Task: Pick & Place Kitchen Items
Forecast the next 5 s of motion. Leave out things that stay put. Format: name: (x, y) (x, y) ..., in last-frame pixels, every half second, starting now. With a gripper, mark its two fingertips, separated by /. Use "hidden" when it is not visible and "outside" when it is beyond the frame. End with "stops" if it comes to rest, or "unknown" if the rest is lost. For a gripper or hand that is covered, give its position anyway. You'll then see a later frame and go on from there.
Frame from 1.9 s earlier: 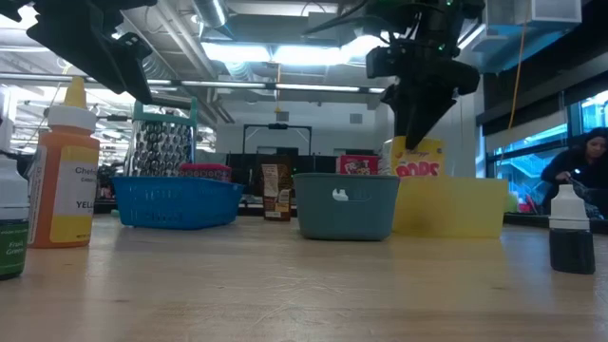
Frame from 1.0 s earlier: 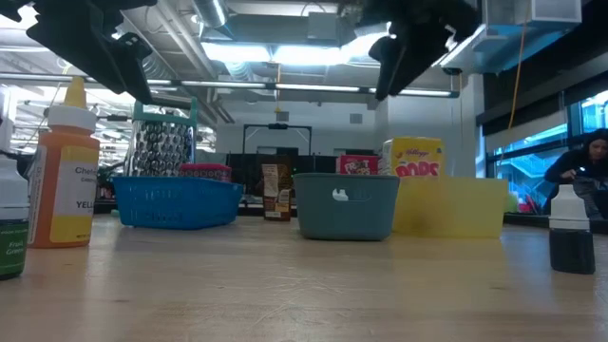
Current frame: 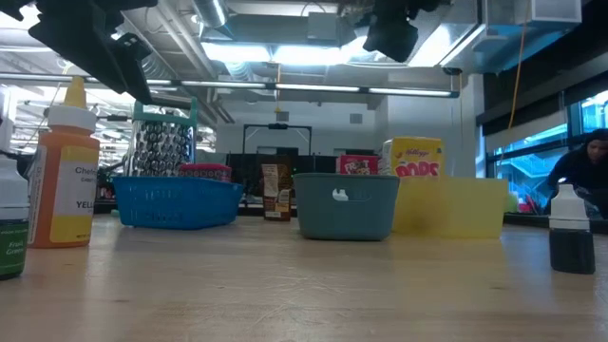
robot's right gripper: (375, 15)/(365, 48) outside/(366, 24) (454, 32)/(452, 64) (497, 118)/(515, 128) (545, 153)/(560, 154) (571, 176)/(580, 172) (561, 194)/(569, 192) (565, 224)/(573, 222) (569, 239)/(577, 236) (570, 239)/(573, 237) (573, 238)/(572, 236)

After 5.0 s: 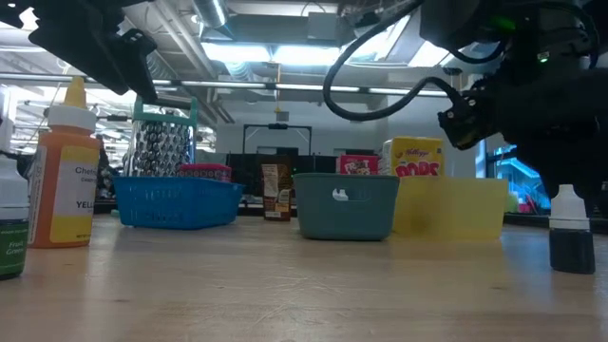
small dropper bottle with white cap: hidden (530, 175) (422, 85) (367, 95) (361, 147) (359, 182) (354, 182) hidden hidden hidden hidden
robot's right gripper: (573, 238)/(572, 236) (528, 182)/(527, 181) (421, 88)/(419, 92) (365, 100)/(364, 103) (360, 157)/(359, 158) (359, 186)/(359, 186) (352, 184)/(352, 185) (358, 208)/(358, 208) stops

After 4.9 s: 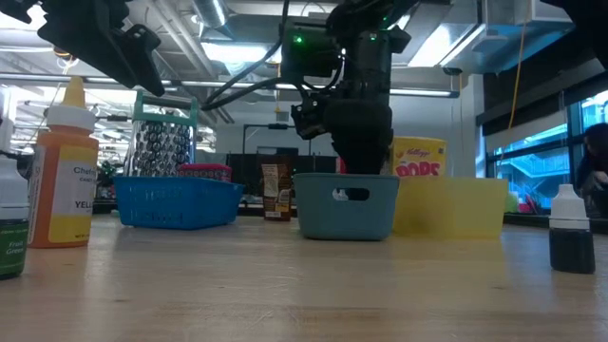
robot's left gripper: (161, 95)/(135, 88) (161, 95)/(135, 88) (161, 95)/(135, 88) (161, 95)/(135, 88) (161, 95)/(135, 88) (161, 95)/(135, 88) (161, 95)/(135, 88) (141, 99)/(104, 84) (110, 108)/(65, 83) (95, 105)/(42, 75) (80, 96)/(13, 66)
robot's right gripper: (354, 209)/(356, 209) (355, 209)/(356, 209) (355, 209)/(357, 209) (355, 209)/(357, 209) (350, 208)/(354, 209) (357, 209)/(361, 209) (350, 178)/(355, 180) (377, 169)/(380, 172) (376, 170)/(378, 171) (379, 170)/(380, 171) (364, 135)/(365, 139)

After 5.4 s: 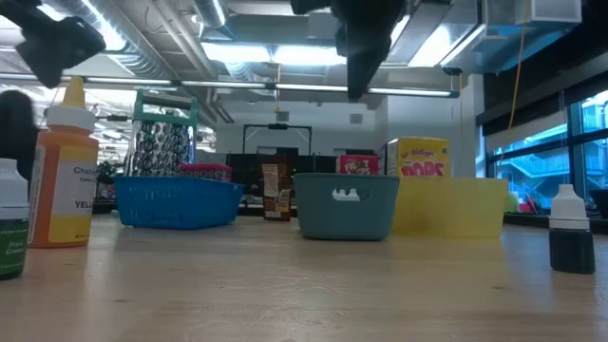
robot's left gripper: (53, 89)/outside outside (50, 55)/outside (79, 47)/outside (74, 70)/(21, 2) (94, 40)/outside outside outside outside outside outside
robot's right gripper: (355, 90)/(354, 99) (346, 87)/(344, 92) (331, 84)/(328, 88) (318, 81)/(314, 85) (314, 86)/(312, 90) (313, 86)/(310, 90) (313, 86)/(310, 90) (309, 84)/(307, 88) (307, 84)/(306, 88) stops

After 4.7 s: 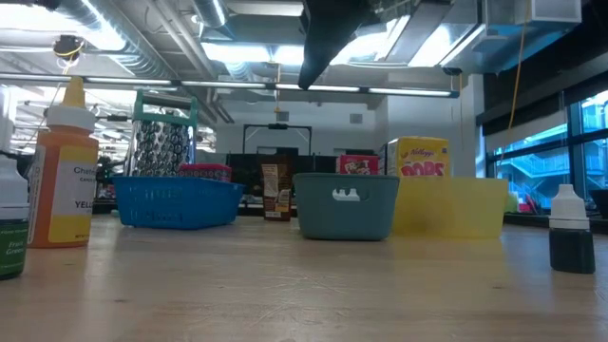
robot's left gripper: (52, 7)/outside outside outside outside outside outside outside outside outside outside outside
robot's right gripper: (305, 83)/(303, 87) (302, 82)/(301, 86) (301, 81)/(300, 86) (298, 75)/(296, 81) (297, 72)/(295, 78) (287, 7)/(285, 33) outside outside outside outside outside

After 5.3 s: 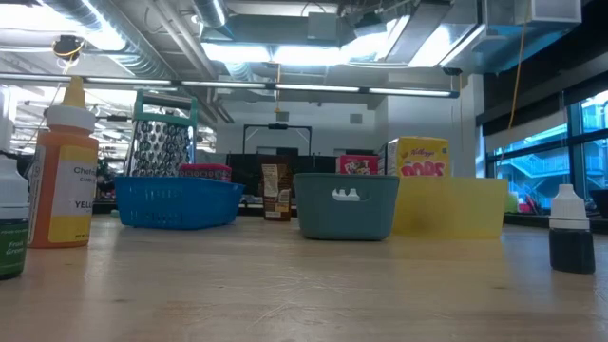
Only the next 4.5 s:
clear jar of brown spice: hidden hidden hidden hidden hidden hidden hidden (20, 18) (131, 33) (163, 69)
robot's left gripper: outside outside outside outside outside outside outside (18, 15)/outside (143, 28)/(130, 20) (173, 64)/(165, 56)

